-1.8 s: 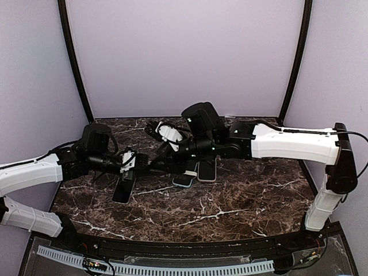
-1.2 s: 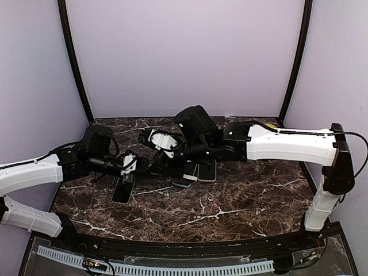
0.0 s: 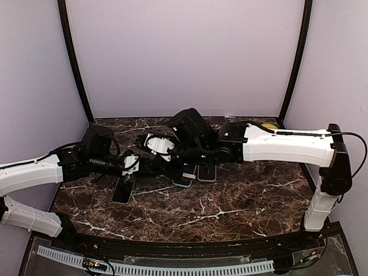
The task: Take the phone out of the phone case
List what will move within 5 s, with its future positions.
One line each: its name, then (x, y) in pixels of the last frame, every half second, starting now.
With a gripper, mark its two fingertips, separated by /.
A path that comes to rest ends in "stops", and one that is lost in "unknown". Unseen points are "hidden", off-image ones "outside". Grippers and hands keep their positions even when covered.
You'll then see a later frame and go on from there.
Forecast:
black phone: (164, 171) (164, 172) (164, 172) (164, 173) (163, 169) (161, 162) (159, 154) (159, 153) (159, 153) (157, 152) (155, 146)
beige phone case: (174, 173) (175, 174) (176, 174) (177, 175) (186, 175) (203, 173) (203, 144) (197, 133) (193, 137) (194, 140) (194, 143)
robot's left gripper: (154, 171)/(154, 174) (155, 171)/(155, 173) (155, 170)/(155, 173) (155, 170)/(155, 173) (150, 168)/(149, 171) (145, 160)/(146, 162) (143, 154)/(143, 156) (143, 153)/(143, 156) (142, 153)/(143, 156) (142, 155)/(143, 157) (147, 145)/(147, 146)
robot's right gripper: (152, 168)/(153, 165) (155, 168)/(156, 165) (156, 168)/(157, 165) (158, 170)/(159, 167) (172, 167)/(174, 165) (194, 162)/(196, 159) (207, 121)/(209, 121) (199, 118)/(200, 119) (198, 123)/(199, 123) (198, 123)/(205, 123) (203, 111)/(215, 111)

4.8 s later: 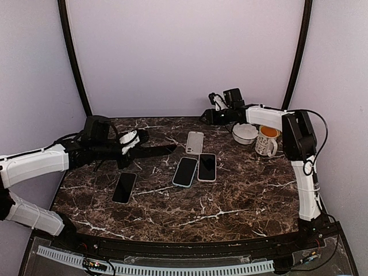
black phone: (156, 151) (153, 138) (155, 148) (157, 155) (159, 156) (159, 160) stops
phone in pink case: (207, 167) (207, 167) (207, 167) (207, 167) (207, 167) (207, 167) (207, 167) (207, 167) (207, 168) (210, 172) (213, 176)
robot's left gripper: (144, 150)/(145, 152) (143, 138)/(144, 138) (144, 146)/(145, 145) (146, 154)/(147, 153) (149, 155)/(150, 154) (145, 164)/(149, 160) (138, 165)/(147, 158) (121, 163)/(138, 158) (118, 158)/(134, 153) (119, 155)/(136, 152) (123, 143)/(142, 146)
robot's right gripper: (200, 120)/(209, 120) (207, 112)/(224, 113) (219, 124)/(238, 125) (223, 142)/(243, 142) (224, 148)/(245, 148) (214, 164)/(235, 164) (202, 174)/(224, 173) (197, 177)/(219, 176) (198, 174)/(219, 173) (204, 178)/(221, 176) (208, 189)/(229, 183)

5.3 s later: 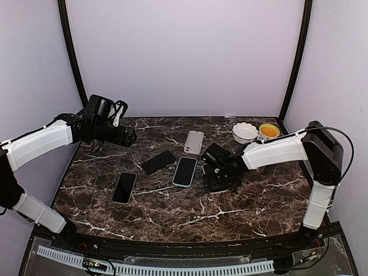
phone in pink case: (215, 178) (216, 176) (216, 174) (205, 152) (190, 136) (181, 136) (177, 139) (176, 135) (174, 118) (173, 107) (173, 107)
robot's left gripper: (115, 133)/(135, 138) (114, 138)/(134, 143) (130, 141)/(144, 146) (148, 136)/(156, 134) (159, 137)/(163, 130) (163, 133)/(166, 128) (164, 132)/(165, 131) (162, 126)/(162, 126) (157, 110)/(157, 109) (154, 100)/(154, 100) (153, 99)/(152, 99)
robot's right gripper: (207, 188)/(229, 184) (207, 182)/(224, 180) (212, 185)/(229, 179) (201, 162)/(217, 154) (184, 148)/(199, 136) (176, 151)/(189, 136) (174, 151)/(191, 133) (192, 129)/(208, 119) (192, 133)/(199, 127) (189, 121)/(190, 119) (187, 116)/(186, 116)

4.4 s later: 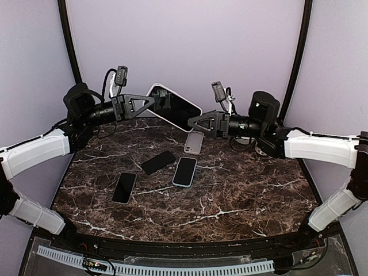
phone in pink case: (173, 108) (173, 107) (177, 114) (182, 124) (188, 146) (188, 168) (184, 174) (178, 173) (175, 176) (175, 180) (176, 186)
robot's left gripper: (154, 100)/(154, 100) (153, 99)/(153, 99) (153, 99)/(152, 99) (139, 103)/(142, 110) (142, 124)/(144, 143) (148, 144)/(145, 165) (153, 147)/(150, 174) (156, 170)/(150, 189) (156, 175)/(153, 186) (156, 180)/(153, 187) (157, 187)/(154, 195)
robot's right gripper: (189, 122)/(190, 120) (187, 117)/(187, 116) (186, 117)/(185, 116) (191, 129)/(192, 128) (200, 156)/(201, 153) (201, 173)/(201, 170) (202, 174)/(201, 171) (195, 174)/(195, 171) (191, 175)/(191, 171) (191, 178)/(190, 174) (191, 185)/(191, 182)

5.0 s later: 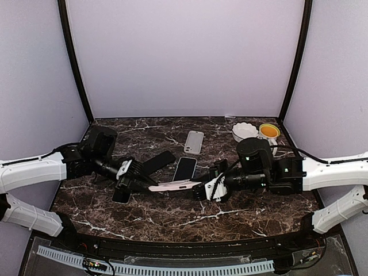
phone in pink case: (176, 186) (175, 189) (175, 193) (175, 196) (175, 200) (173, 204) (173, 205) (175, 203) (174, 202) stops
robot's left gripper: (157, 187)/(154, 194) (157, 191)/(154, 198) (156, 195)/(153, 202) (156, 199)/(153, 206) (155, 204)/(152, 210) (153, 210)/(151, 213) (154, 190)/(147, 205) (152, 187)/(145, 206) (152, 190)/(144, 209) (153, 193)/(145, 209) (151, 201)/(146, 210)
robot's right gripper: (192, 184)/(191, 181) (191, 188)/(190, 185) (189, 192)/(188, 189) (189, 195)/(188, 192) (188, 198)/(186, 196) (186, 201)/(184, 198) (186, 210)/(184, 208) (190, 202)/(190, 199) (190, 200)/(189, 196) (188, 197)/(188, 194) (187, 199)/(186, 196)

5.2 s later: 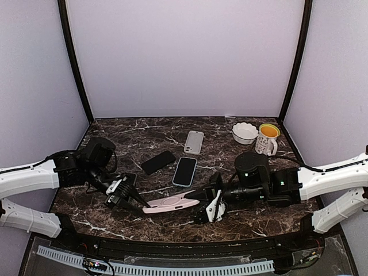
phone in pink case: (171, 203) (171, 205) (172, 202) (173, 198) (174, 200) (193, 158) (188, 143) (178, 149) (173, 163) (169, 172) (168, 174)
robot's left gripper: (149, 205)/(145, 212) (149, 208)/(146, 215) (151, 204)/(148, 210) (149, 187)/(146, 199) (141, 158)/(142, 177) (141, 156)/(141, 172) (137, 157)/(134, 174) (133, 158)/(128, 175) (137, 155)/(134, 171) (140, 162)/(135, 178) (141, 166)/(137, 179)
robot's right gripper: (186, 202)/(185, 199) (185, 205)/(184, 202) (186, 203)/(185, 200) (186, 200)/(185, 197) (190, 200)/(189, 197) (206, 164)/(207, 161) (204, 153)/(204, 149) (194, 158)/(194, 155) (191, 168)/(190, 164) (187, 176)/(186, 172) (186, 178)/(185, 174)

